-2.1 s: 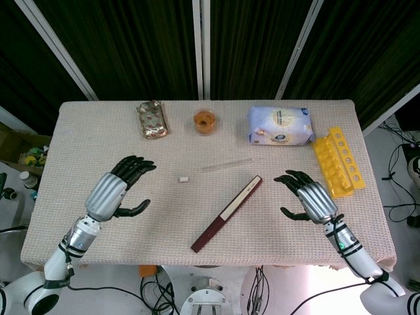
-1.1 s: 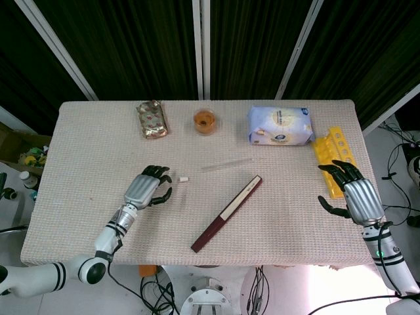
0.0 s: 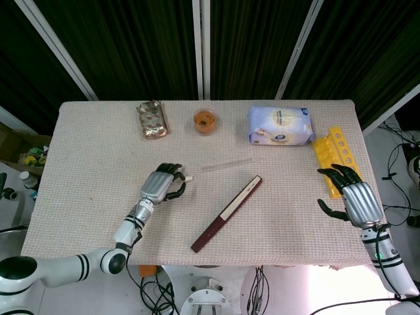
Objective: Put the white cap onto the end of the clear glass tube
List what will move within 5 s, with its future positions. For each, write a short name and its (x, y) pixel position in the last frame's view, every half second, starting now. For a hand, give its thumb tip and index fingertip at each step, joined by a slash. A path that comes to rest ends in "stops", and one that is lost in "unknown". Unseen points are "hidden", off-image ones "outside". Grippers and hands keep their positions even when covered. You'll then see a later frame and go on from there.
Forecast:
white cap: (188, 179) (190, 177) (191, 177) (191, 176) (191, 176) (191, 176) (190, 176) (188, 174) (176, 173) (167, 181) (164, 183)
left robot hand: (184, 183)/(184, 180) (188, 180)/(188, 175) (194, 181)/(192, 176) (194, 177)/(192, 170) (189, 182)/(195, 170) (192, 181)/(196, 172) (191, 180)/(194, 173) (188, 178)/(191, 171) (175, 177)/(178, 170) (165, 185)/(168, 178) (163, 187)/(166, 180)
right robot hand: (318, 200)/(318, 171) (320, 201)/(320, 172) (320, 202)/(318, 173) (320, 201)/(319, 173) (319, 202)/(318, 173) (319, 202)/(318, 173) (319, 202)/(318, 173) (315, 202)/(312, 173) (288, 196)/(279, 171) (242, 177)/(231, 159) (231, 170)/(221, 156)

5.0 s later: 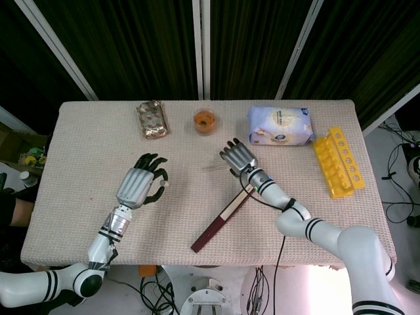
white cap: (164, 183) (163, 184) (162, 184) (161, 183) (162, 178) (172, 165) (178, 162) (179, 162) (180, 162) (181, 162) (183, 165)
clear glass tube: (227, 165) (227, 165) (226, 165) (226, 165) (225, 164) (220, 165) (211, 167) stops
left robot hand: (163, 187)/(166, 180) (162, 187)/(165, 180) (161, 187)/(164, 180) (160, 186)/(163, 179) (161, 182)/(164, 175) (170, 169)/(173, 161) (176, 166)/(179, 158) (177, 166)/(181, 158) (178, 167)/(182, 158) (180, 166)/(183, 156) (177, 169)/(178, 141)
right robot hand: (231, 170)/(221, 156) (226, 169)/(217, 155) (222, 169)/(214, 156) (221, 169)/(212, 157) (220, 168)/(214, 159) (214, 169)/(212, 161) (206, 171)/(204, 163) (202, 171)/(200, 163) (199, 171)/(198, 163) (199, 171)/(197, 162) (204, 172)/(202, 163)

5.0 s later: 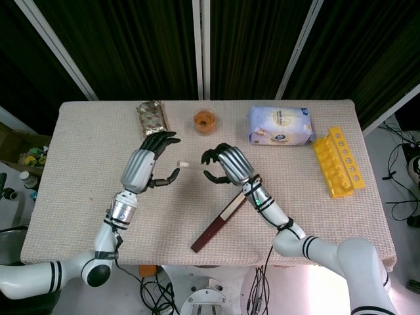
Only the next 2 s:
white cap: (183, 164) (180, 176) (179, 185) stops
clear glass tube: (211, 167) (206, 172) (205, 177) stops
left robot hand: (178, 169)/(180, 140) (158, 171)/(158, 142) (154, 171)/(153, 142) (152, 172)/(150, 142) (100, 168)/(99, 139)
right robot hand: (204, 171)/(202, 163) (204, 176)/(200, 168) (203, 182)/(194, 170) (205, 179)/(195, 169) (260, 156)/(252, 140)

